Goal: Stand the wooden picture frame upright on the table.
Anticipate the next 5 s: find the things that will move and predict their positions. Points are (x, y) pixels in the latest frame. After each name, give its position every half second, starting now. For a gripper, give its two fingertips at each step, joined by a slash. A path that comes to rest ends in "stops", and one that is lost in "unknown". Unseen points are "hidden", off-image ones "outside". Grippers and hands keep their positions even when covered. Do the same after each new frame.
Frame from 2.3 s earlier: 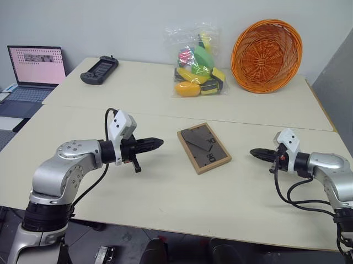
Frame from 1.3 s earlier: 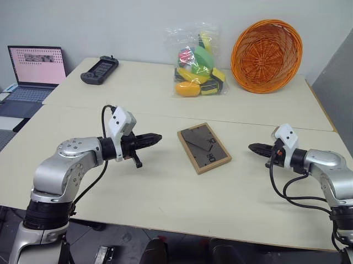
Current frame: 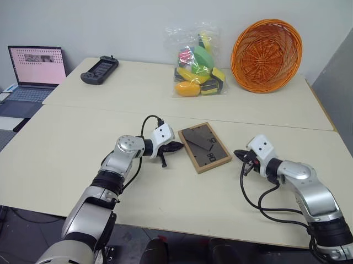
left gripper: (184, 146)/(183, 144) (184, 145)/(183, 143) (185, 142)/(185, 140) (187, 141)/(187, 140) (188, 140)/(187, 138) (190, 138)/(189, 136) (183, 130)/(183, 129) (177, 135)/(176, 135) (182, 142)/(180, 144) (190, 143)/(185, 148) (192, 142)/(182, 152)
right gripper: (233, 153)/(234, 151) (230, 154)/(231, 152) (224, 156)/(225, 155) (235, 153)/(236, 151) (233, 158)/(234, 156) (225, 163)/(226, 161) (235, 153)/(236, 152) (238, 149)/(239, 147) (233, 150)/(235, 148) stops

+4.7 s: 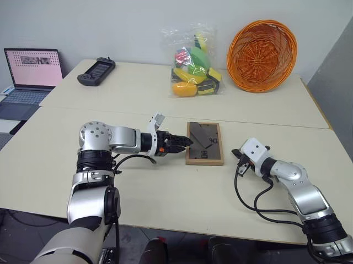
wooden picture frame: (205, 144) (205, 144) (194, 140) (187, 140) (184, 139) (184, 138) (184, 135) (183, 131) (183, 128) (184, 127) (187, 121)
left gripper: (194, 142)/(186, 149) (191, 142)/(180, 153) (197, 148)/(186, 160) (195, 148)/(186, 160) (191, 146)/(182, 157) (185, 147)/(179, 156) (183, 147)/(178, 153) (179, 146)/(176, 150) (176, 145)/(174, 147) (174, 147)/(171, 148) (176, 141)/(173, 143)
right gripper: (231, 151)/(233, 150) (231, 150)/(233, 148) (211, 150)/(213, 148) (211, 150)/(212, 148) (213, 152)/(215, 151) (214, 153)/(216, 152) (217, 153)/(218, 151) (220, 152)/(221, 150) (223, 151)/(224, 150) (224, 122)/(228, 116) (209, 117)/(214, 109)

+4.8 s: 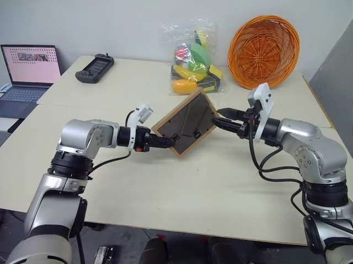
wooden picture frame: (186, 122) (188, 119) (192, 112) (195, 108) (197, 107) (199, 106) (199, 105) (200, 109) (202, 113) (204, 115) (205, 113)
left gripper: (175, 142)/(173, 144) (176, 140)/(174, 142) (180, 133)/(178, 135) (183, 129)/(181, 132) (186, 128)/(183, 132) (190, 127)/(185, 132) (191, 127)/(187, 133) (193, 130)/(188, 136) (195, 133)/(190, 139) (196, 134)/(191, 140) (197, 131)/(191, 137)
right gripper: (211, 120)/(217, 111) (205, 114)/(210, 106) (204, 117)/(211, 110) (207, 118)/(216, 109) (214, 119)/(223, 106) (221, 121)/(230, 103) (222, 118)/(232, 97) (221, 117)/(229, 94) (219, 117)/(225, 94) (217, 117)/(219, 97) (217, 115)/(218, 99)

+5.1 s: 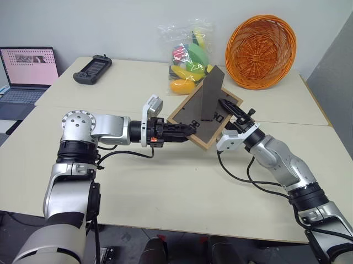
wooden picture frame: (205, 113) (205, 117) (206, 116) (210, 114) (199, 108) (180, 112) (172, 118) (176, 124) (179, 126) stops
left gripper: (197, 130)/(191, 137) (200, 133)/(192, 141) (200, 133)/(191, 141) (195, 124)/(190, 128) (182, 134)/(172, 122) (172, 141)/(160, 121) (161, 153)/(147, 130) (151, 153)/(136, 132) (146, 149)/(129, 128) (147, 145)/(130, 124) (149, 143)/(132, 122)
right gripper: (217, 115)/(218, 99) (216, 120)/(217, 106) (216, 120)/(217, 106) (220, 119)/(222, 105) (202, 120)/(208, 111) (181, 127)/(190, 121) (173, 132)/(180, 127) (176, 137)/(183, 132) (177, 139)/(184, 134) (178, 144)/(186, 136) (181, 146)/(189, 135)

